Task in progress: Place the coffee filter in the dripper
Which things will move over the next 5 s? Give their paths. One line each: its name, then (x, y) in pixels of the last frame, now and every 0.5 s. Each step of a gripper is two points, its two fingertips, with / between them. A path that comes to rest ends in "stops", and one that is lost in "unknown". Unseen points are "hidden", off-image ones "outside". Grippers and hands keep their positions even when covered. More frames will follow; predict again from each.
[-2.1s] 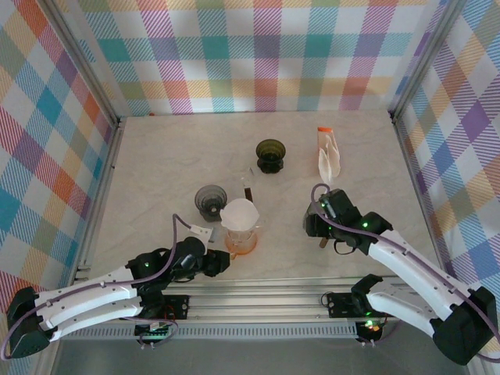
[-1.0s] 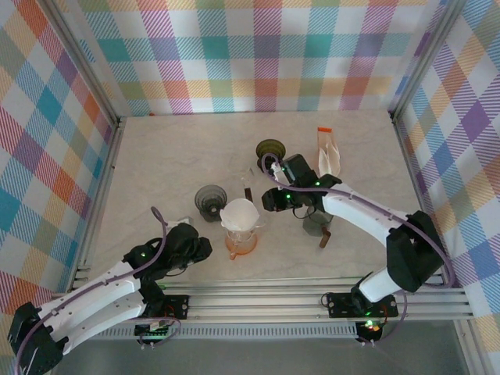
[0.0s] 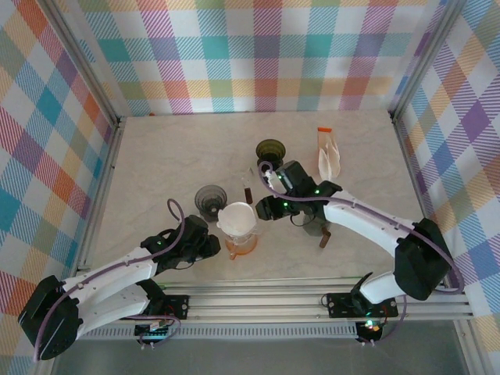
orange carafe with white-lined dripper: (238, 229) (238, 229) (238, 229) (239, 228) (250, 225) (264, 220) (278, 213) stops
robot's left gripper: (207, 247)/(216, 245) (208, 245)/(219, 241) (213, 248)/(222, 243) (215, 247)/(223, 243) (231, 245)/(237, 242) (243, 238)/(249, 235) (259, 229)/(264, 226) (247, 236)/(254, 233) (256, 247)/(270, 251) (266, 244)/(277, 250) (269, 242)/(275, 246)
robot's right gripper: (258, 211)/(265, 209) (272, 206)/(286, 204) (288, 203)/(303, 202) (296, 205)/(311, 204) (298, 206)/(313, 206) (313, 200)/(328, 201) (322, 203)/(338, 205) (325, 207)/(340, 209) (325, 209)/(342, 211) stops

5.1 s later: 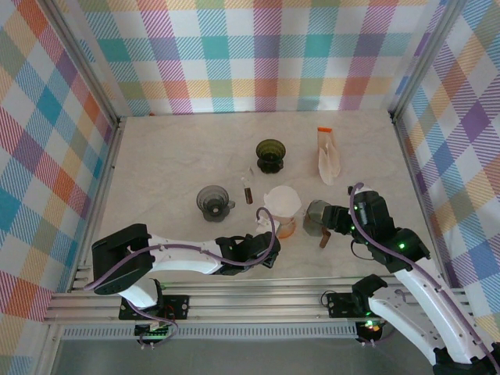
orange carafe with white-lined dripper: (282, 212) (283, 210) (285, 204) (287, 198) (289, 191) stops
grey glass pitcher with wooden handle: (317, 220) (317, 220) (317, 220) (317, 220) (317, 220) (317, 220) (317, 220) (318, 220) (304, 225) (262, 240) (255, 237)
robot's left gripper: (269, 242)/(275, 244) (273, 241)/(276, 242) (271, 238)/(272, 238) (275, 228)/(276, 228) (280, 216)/(280, 216) (277, 226)/(279, 226) (270, 237)/(281, 242) (222, 239)/(235, 241) (193, 234)/(208, 234) (184, 236)/(200, 236) (182, 238)/(199, 237)
robot's right gripper: (328, 211)/(345, 213) (328, 210)/(345, 213) (328, 210)/(345, 213) (328, 210)/(345, 213) (327, 212)/(345, 215) (320, 224)/(338, 227) (316, 233)/(331, 236) (322, 233)/(324, 233) (314, 242)/(317, 242) (275, 252)/(277, 250) (266, 248)/(271, 245)

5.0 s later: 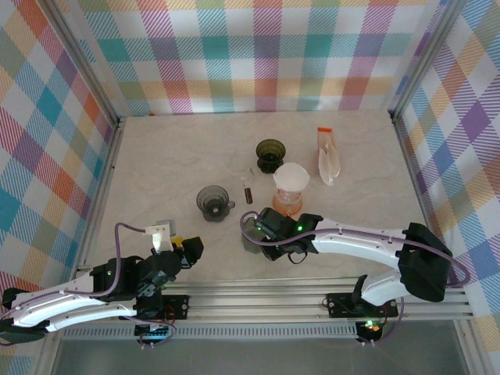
smoky grey dripper: (213, 203) (213, 203) (213, 203) (211, 203) (209, 203) (208, 202) (210, 202) (226, 208) (241, 215) (254, 220) (255, 220)
robot's left gripper: (182, 238)/(199, 237) (180, 238)/(198, 237) (172, 233)/(190, 231) (168, 233)/(187, 231) (165, 233)/(184, 231) (165, 234)/(184, 231) (168, 235)/(188, 232) (173, 233)/(194, 231) (177, 233)/(198, 231) stops
robot's right gripper: (266, 248)/(271, 245) (255, 240)/(270, 230) (219, 213)/(234, 202) (218, 209)/(233, 200) (213, 218)/(227, 208) (216, 217)/(228, 208) (218, 213)/(220, 212) (241, 212)/(243, 210) (268, 240)/(270, 238) stops

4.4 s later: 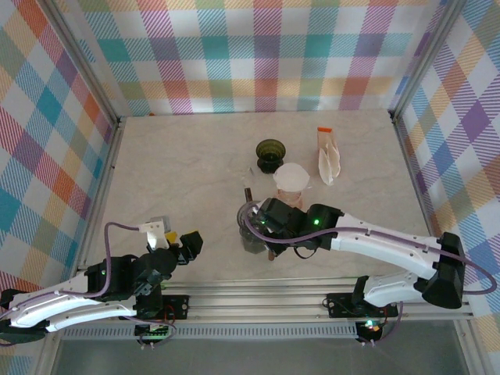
white paper coffee filter: (327, 165) (327, 165) (327, 165) (327, 165) (327, 165) (327, 165) (326, 164) (325, 162) (323, 160) (311, 174) (299, 188)
robot's left gripper: (177, 233)/(198, 231) (177, 234)/(198, 232) (177, 234)/(198, 232) (186, 234)/(209, 234) (194, 229)/(223, 232) (184, 229)/(208, 227) (188, 230)/(209, 229) stops
robot's right gripper: (268, 238)/(270, 236) (265, 238)/(267, 236) (261, 244)/(276, 233) (269, 232)/(290, 218) (308, 159)/(334, 160) (323, 167)/(333, 168) (325, 165)/(333, 166) (330, 166)/(330, 166) (332, 157)/(332, 157) (339, 146)/(339, 146) (317, 162)/(318, 162)

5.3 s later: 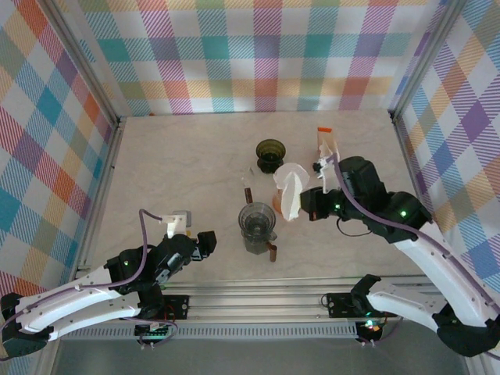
white paper coffee filter: (291, 196) (269, 214) (260, 215) (257, 216) stops
robot's left gripper: (190, 232)/(211, 232) (190, 231)/(211, 232) (200, 223)/(224, 227) (224, 213)/(245, 216) (231, 209)/(245, 209) (234, 213)/(243, 213) (233, 216)/(241, 216) (233, 218)/(241, 218) stops
robot's right gripper: (300, 197)/(300, 197) (276, 212)/(276, 212) (272, 215)/(272, 215) (271, 212)/(271, 212) (268, 210)/(268, 210) (267, 213)/(267, 213) (261, 210)/(278, 208) (262, 221)/(281, 215) (266, 222)/(277, 218) stops

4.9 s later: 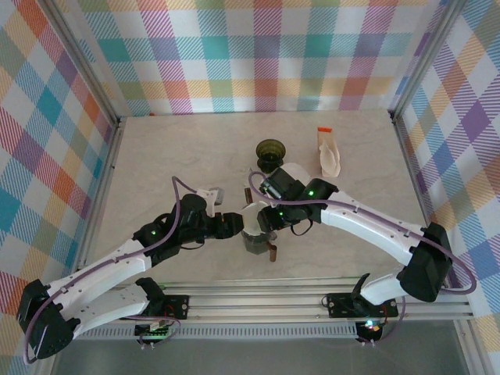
robot's right gripper: (263, 223)/(276, 219) (257, 213)/(278, 204) (255, 219)/(276, 210) (257, 222)/(276, 213) (258, 226)/(277, 216) (258, 226)/(277, 216) (258, 225)/(277, 215) (262, 214)/(282, 205) (265, 229)/(283, 220) (263, 222)/(282, 213) (261, 225)/(276, 218)

